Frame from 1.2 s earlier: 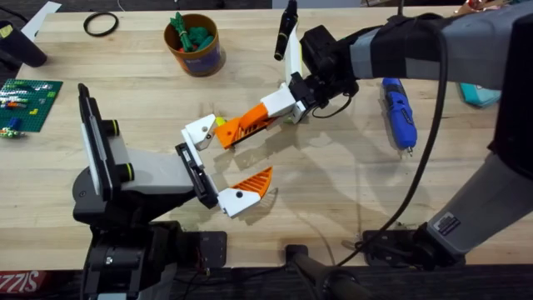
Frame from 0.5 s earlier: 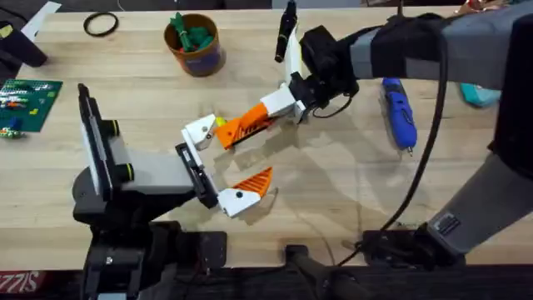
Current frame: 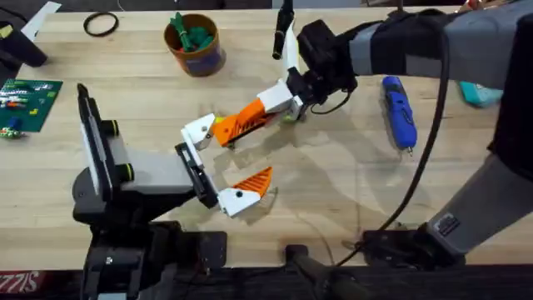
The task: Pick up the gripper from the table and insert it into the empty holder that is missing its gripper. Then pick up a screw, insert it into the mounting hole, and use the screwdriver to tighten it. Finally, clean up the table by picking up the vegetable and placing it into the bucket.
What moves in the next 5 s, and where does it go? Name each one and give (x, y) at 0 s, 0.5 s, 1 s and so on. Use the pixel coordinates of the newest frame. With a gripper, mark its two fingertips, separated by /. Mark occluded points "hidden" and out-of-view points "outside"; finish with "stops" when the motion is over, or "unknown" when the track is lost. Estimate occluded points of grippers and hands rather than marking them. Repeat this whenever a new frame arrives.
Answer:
orange gripper finger: (238, 127) (235, 129) (230, 126) (227, 126) (224, 125) (219, 124) (217, 125) (217, 127) (216, 128) (226, 138) (235, 147)
left gripper: (215, 118)/(272, 167) (215, 118)/(272, 167) (250, 118)/(270, 161) (255, 118)/(268, 159) (251, 117)/(266, 156) (245, 115)/(263, 152) (242, 116)/(263, 153) (240, 118)/(264, 156) (238, 119)/(266, 159) (251, 134)/(271, 178) (263, 149)/(277, 198)
right gripper: (236, 122)/(242, 131) (233, 123)/(239, 132) (227, 120)/(234, 130) (224, 119)/(231, 130) (219, 120)/(227, 131) (213, 119)/(223, 130) (209, 122)/(222, 133) (206, 126)/(222, 137) (202, 130)/(222, 141) stops

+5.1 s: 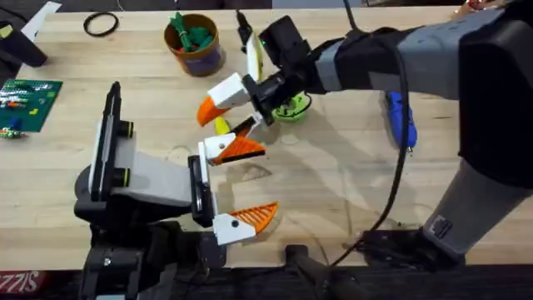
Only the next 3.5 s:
right gripper: (202, 126)/(225, 142) (238, 127)/(250, 146) (273, 129)/(275, 150) (271, 134)/(272, 152) (258, 141)/(263, 153) (247, 145)/(254, 153) (242, 141)/(249, 149) (236, 139)/(247, 148)

